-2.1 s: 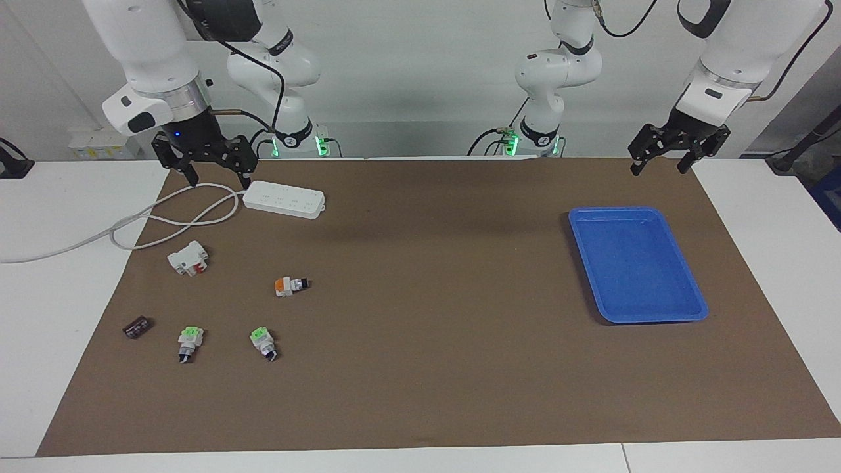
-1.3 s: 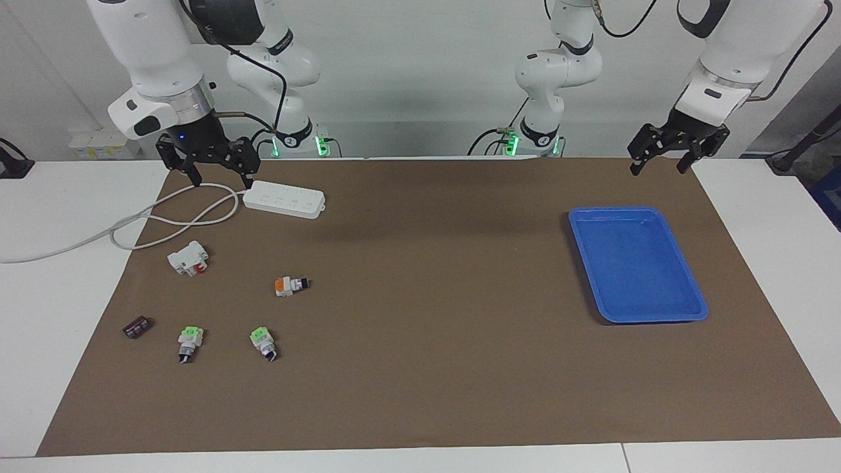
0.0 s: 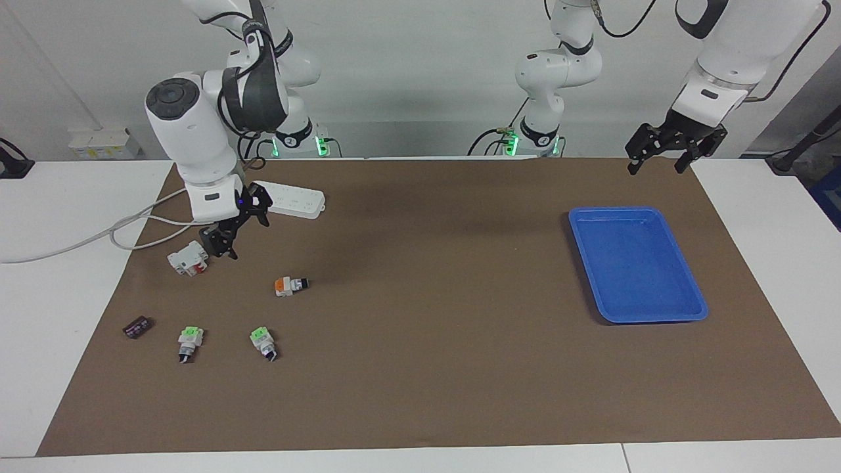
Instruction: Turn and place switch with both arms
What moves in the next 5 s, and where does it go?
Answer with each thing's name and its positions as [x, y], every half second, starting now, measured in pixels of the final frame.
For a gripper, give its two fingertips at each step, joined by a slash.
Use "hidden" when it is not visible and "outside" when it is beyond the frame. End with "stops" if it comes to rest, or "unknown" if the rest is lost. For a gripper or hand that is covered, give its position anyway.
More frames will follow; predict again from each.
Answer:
orange and white selector switch with black knob: [290, 285] [290, 285] [290, 285] [290, 285] [290, 285] [290, 285] [290, 285] [290, 284] [290, 282] [295, 280] [320, 274]
robot's left gripper: [634, 171]/[677, 169] [631, 174]/[674, 173] [626, 176]/[669, 175] [626, 177]/[669, 175] [627, 178]/[671, 176] [628, 179]/[671, 178] [627, 180]/[670, 179] [626, 185]/[669, 184] [624, 188]/[666, 188] [618, 190]/[659, 191] [612, 192]/[650, 194]
robot's right gripper: [240, 261]/[266, 229] [286, 280]/[292, 247] [290, 290]/[288, 259] [290, 293]/[285, 264] [287, 295]/[282, 265] [287, 298]/[282, 269] [289, 298]/[284, 272] [289, 297]/[286, 275] [288, 294]/[286, 281] [290, 291]/[291, 278] [325, 286]/[326, 272]

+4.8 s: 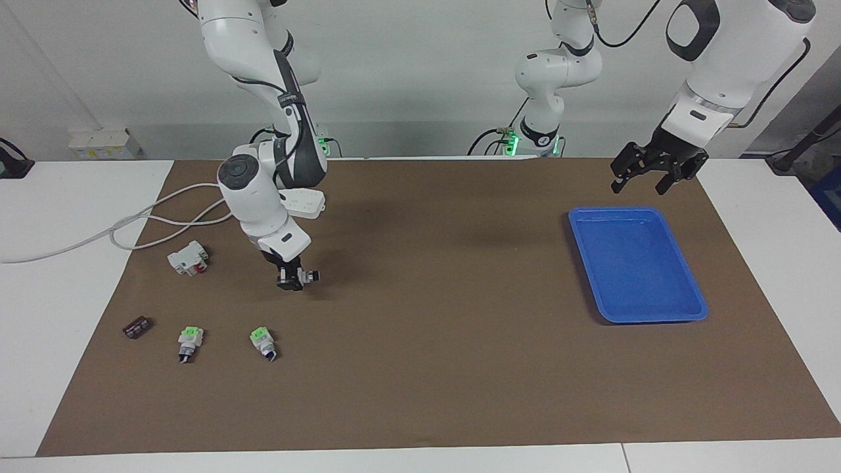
orange and white selector switch with black knob: [301, 277] [346, 269] [374, 257] [394, 244] [407, 215] stops
robot's left gripper: [615, 190]/[656, 192] [598, 202]/[630, 204] [568, 218]/[585, 223] [497, 233]/[507, 234] [455, 233]/[462, 233] [437, 225]/[444, 225] [423, 218]/[430, 217] [418, 211]/[423, 211] stops
robot's right gripper: [307, 288]/[308, 274] [346, 282]/[349, 268] [368, 270]/[371, 255] [394, 253]/[396, 238] [402, 230]/[404, 215] stops

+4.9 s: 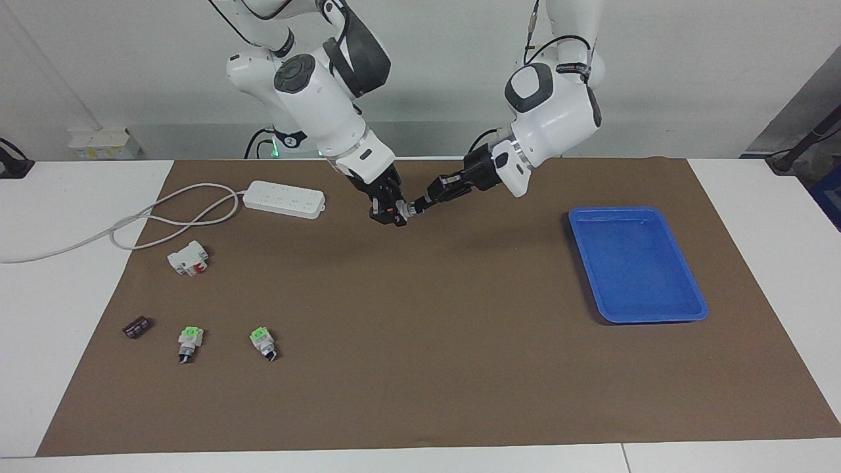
orange and white selector switch with black knob: [407, 210] [407, 210] [407, 210] [407, 210] [407, 210] [407, 209] [408, 209] [408, 210] [408, 212] [462, 222] [622, 226]
robot's left gripper: [417, 206]/[419, 206] [417, 206]/[419, 207] [417, 205]/[419, 207] [416, 205]/[419, 207] [416, 204]/[419, 207] [416, 203]/[418, 207] [419, 202]/[421, 206] [419, 202]/[421, 206] [419, 204]/[422, 208] [517, 211]/[521, 214] [634, 213]/[638, 215]
robot's right gripper: [402, 224]/[403, 209] [402, 225]/[403, 209] [402, 225]/[403, 209] [402, 225]/[403, 209] [402, 225]/[404, 209] [402, 224]/[404, 209] [405, 223]/[406, 208] [405, 222]/[406, 207] [400, 220]/[404, 187] [368, 224]/[377, 190] [297, 237]/[321, 202]

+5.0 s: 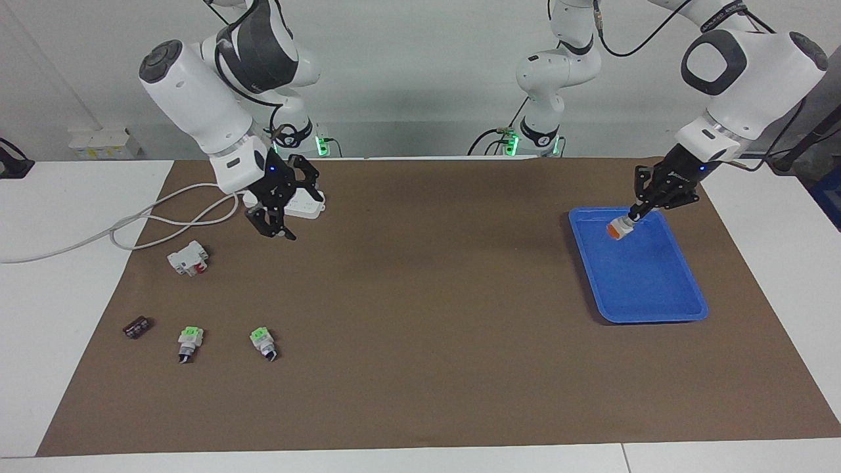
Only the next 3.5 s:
orange and white selector switch with black knob: [622, 226] [637, 233] [633, 244] [626, 252] stops
robot's left gripper: [633, 213]/[637, 215] [658, 215]/[662, 216] [642, 239]/[646, 239] [638, 241]/[646, 241] [638, 236]/[675, 239] [636, 207]/[682, 208] [618, 172]/[666, 174] [617, 166]/[665, 168]
robot's right gripper: [298, 237]/[322, 202] [262, 220]/[305, 198] [239, 210]/[288, 203] [233, 197]/[281, 197] stops

